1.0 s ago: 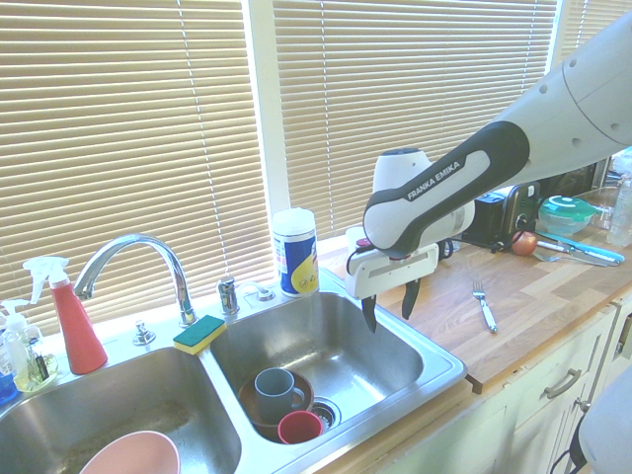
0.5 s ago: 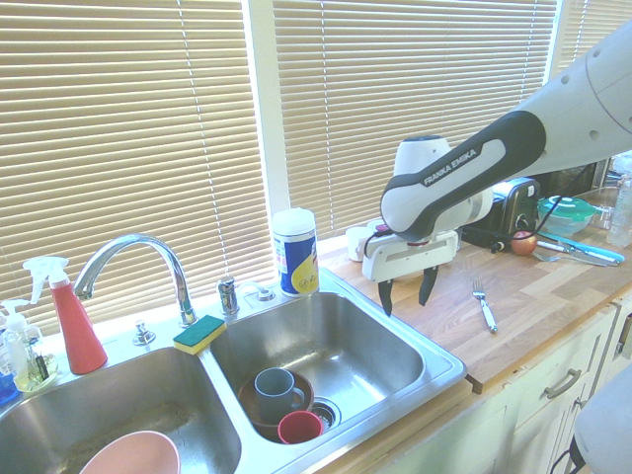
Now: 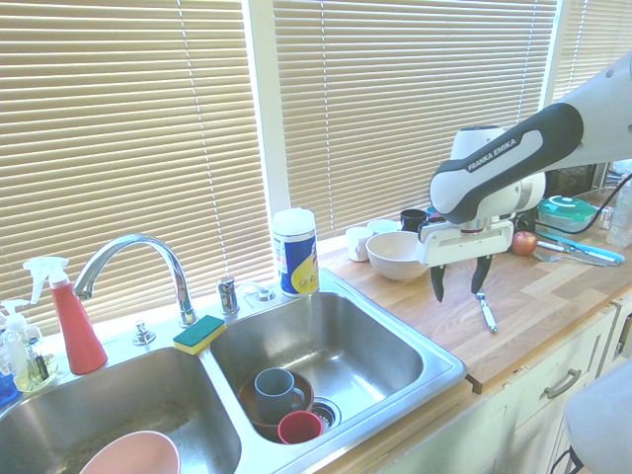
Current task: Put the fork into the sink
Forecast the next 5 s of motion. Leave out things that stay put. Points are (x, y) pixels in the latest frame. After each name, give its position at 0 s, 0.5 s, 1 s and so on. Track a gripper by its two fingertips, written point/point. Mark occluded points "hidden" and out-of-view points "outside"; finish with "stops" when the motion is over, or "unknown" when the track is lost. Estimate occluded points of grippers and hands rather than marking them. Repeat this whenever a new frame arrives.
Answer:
silver fork: (485, 306) (485, 306) (485, 306) (485, 306) (484, 307) (478, 302) (415, 233) (346, 287) (340, 347) (336, 385) (331, 406)
Franka robot gripper: (439, 301)/(474, 293) (466, 308)/(504, 305) (465, 320)/(504, 320) (468, 322)/(498, 322) (477, 321)/(493, 321) (479, 313)/(486, 312) (415, 240)/(423, 238) (348, 295)/(356, 292) (341, 356)/(349, 352) (336, 395)/(344, 391) (335, 417)/(342, 413)

